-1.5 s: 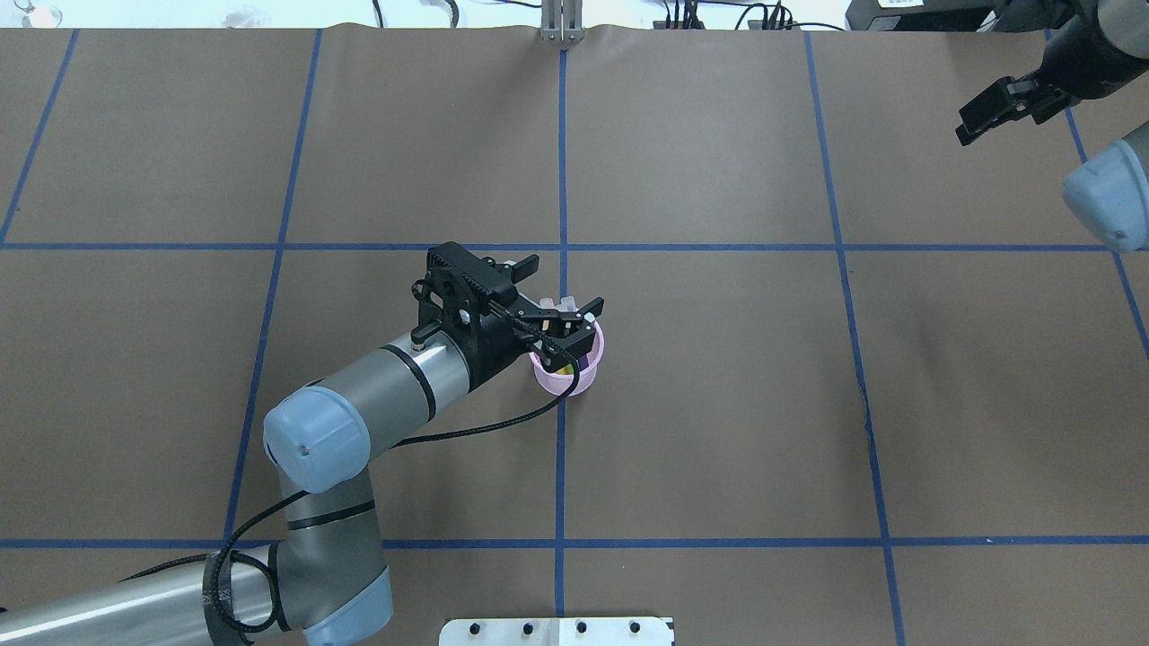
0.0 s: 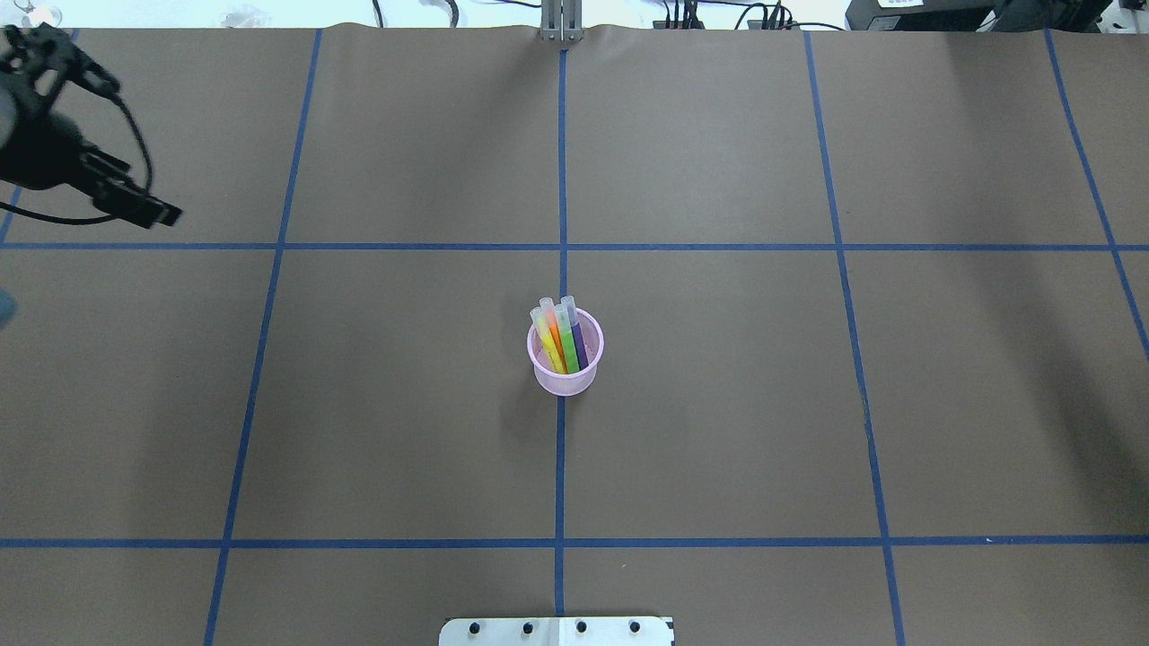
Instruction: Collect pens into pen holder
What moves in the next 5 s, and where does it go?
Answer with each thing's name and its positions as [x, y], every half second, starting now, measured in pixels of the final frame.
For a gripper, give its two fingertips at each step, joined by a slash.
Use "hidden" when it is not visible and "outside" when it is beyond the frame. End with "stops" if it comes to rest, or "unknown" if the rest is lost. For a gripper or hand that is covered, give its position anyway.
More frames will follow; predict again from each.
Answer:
robot's left gripper: [131, 175]/[180, 218] outside outside outside outside outside outside stops

